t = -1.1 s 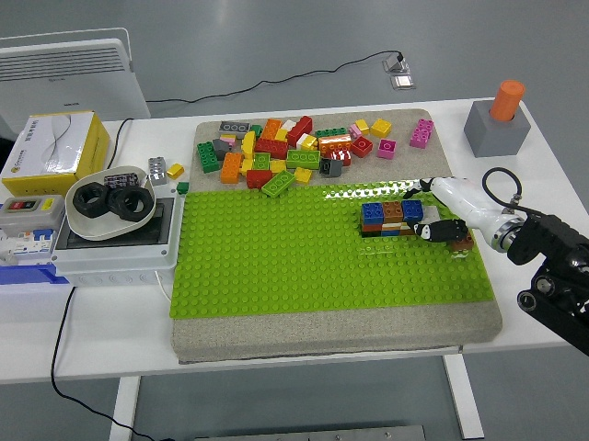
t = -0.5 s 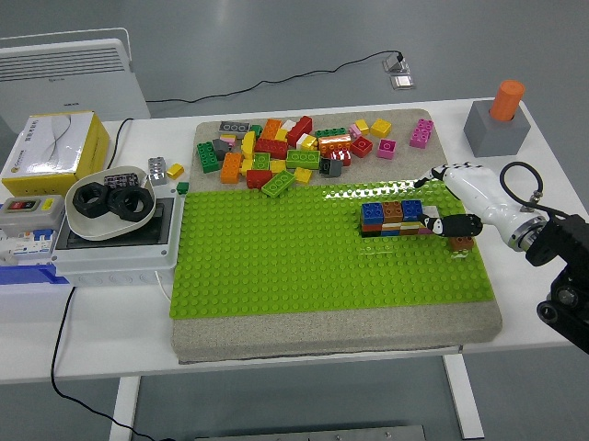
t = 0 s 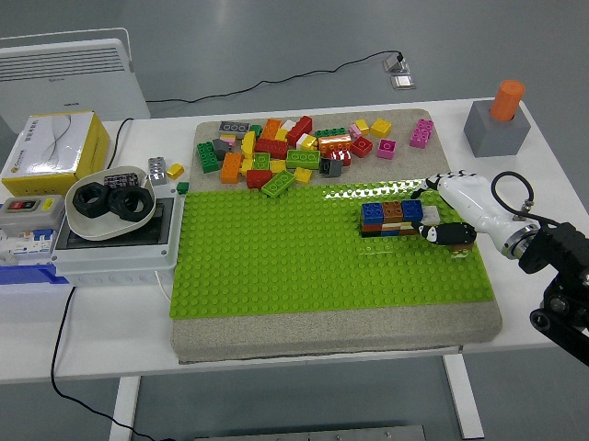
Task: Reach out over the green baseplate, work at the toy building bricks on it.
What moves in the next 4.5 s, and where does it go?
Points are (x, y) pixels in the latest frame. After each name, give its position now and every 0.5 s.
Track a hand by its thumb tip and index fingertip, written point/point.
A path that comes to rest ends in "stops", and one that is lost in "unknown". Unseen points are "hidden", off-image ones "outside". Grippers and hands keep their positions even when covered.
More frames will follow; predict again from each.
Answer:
white and black robot hand: (413, 224)/(412, 197) (410, 229)/(410, 201) (411, 232)/(411, 206) (411, 232)/(411, 207) (417, 221)/(418, 197) (456, 235)/(459, 210) (460, 243)/(463, 220) (462, 243)/(464, 220) (466, 246)/(468, 224) (465, 250)/(466, 226)

